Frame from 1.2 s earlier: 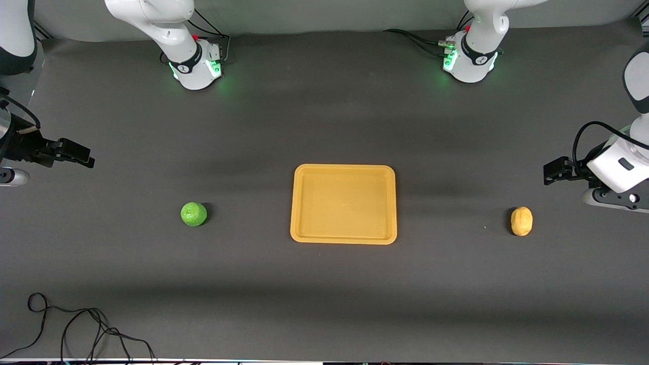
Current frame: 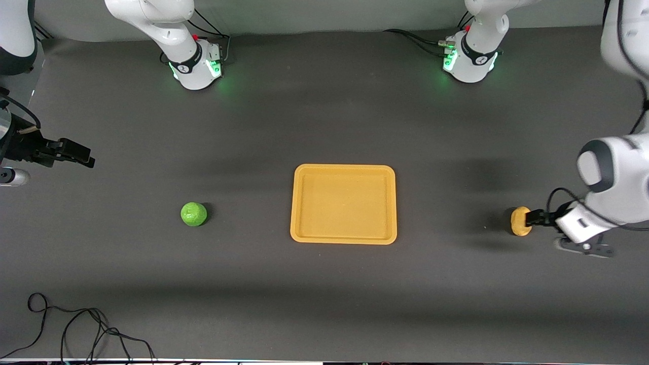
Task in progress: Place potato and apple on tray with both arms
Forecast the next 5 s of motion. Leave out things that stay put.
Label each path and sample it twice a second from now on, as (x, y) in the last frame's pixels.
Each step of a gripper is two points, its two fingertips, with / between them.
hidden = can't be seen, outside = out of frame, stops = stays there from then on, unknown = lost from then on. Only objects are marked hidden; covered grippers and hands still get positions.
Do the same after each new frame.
yellow potato: (521, 221) (520, 221) (523, 220) (487, 221) (401, 207) (381, 205) (371, 207) (375, 202) (377, 199) stops
green apple: (194, 214) (194, 214) (194, 214) (194, 214) (194, 214) (194, 214) (194, 214) (195, 215) (163, 196) (185, 174) (275, 156)
robot's left gripper: (528, 224)/(558, 229) (509, 222)/(534, 227) (514, 224)/(530, 227) (488, 228)/(505, 228) (383, 207)/(400, 206) (378, 208)/(393, 207) (369, 210)/(396, 207) (429, 221)/(460, 218) (521, 208)/(557, 209) (536, 186)/(576, 188) (536, 186)/(577, 190)
robot's right gripper: (54, 164)/(92, 164) (55, 164)/(92, 164) (59, 164)/(97, 164) (93, 160)/(130, 157) (118, 166)/(153, 163) (159, 201)/(188, 198) (178, 215)/(204, 211) (183, 219)/(201, 216) (161, 210)/(182, 208) (136, 179)/(161, 176) (273, 149)/(298, 149)

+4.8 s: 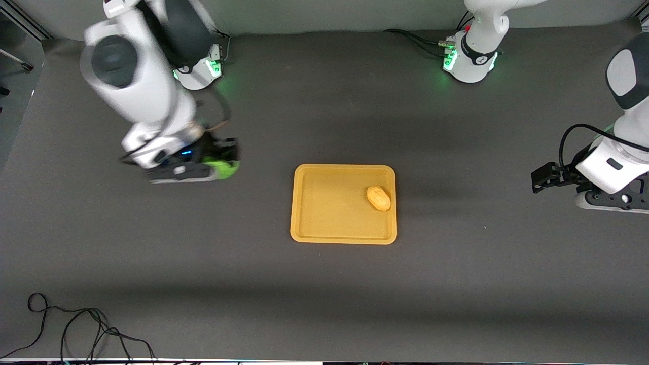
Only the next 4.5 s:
green apple: (222, 163) (330, 148) (346, 187) (339, 200) (336, 205) stops
robot's right gripper: (202, 166)/(227, 165) (310, 154)/(334, 156) (331, 191)/(351, 193) (327, 205)/(345, 207) (322, 205)/(350, 208) (300, 167)/(334, 173) (213, 151)/(252, 157) (92, 154)/(131, 156) (59, 157)/(97, 156) (48, 157)/(87, 156)

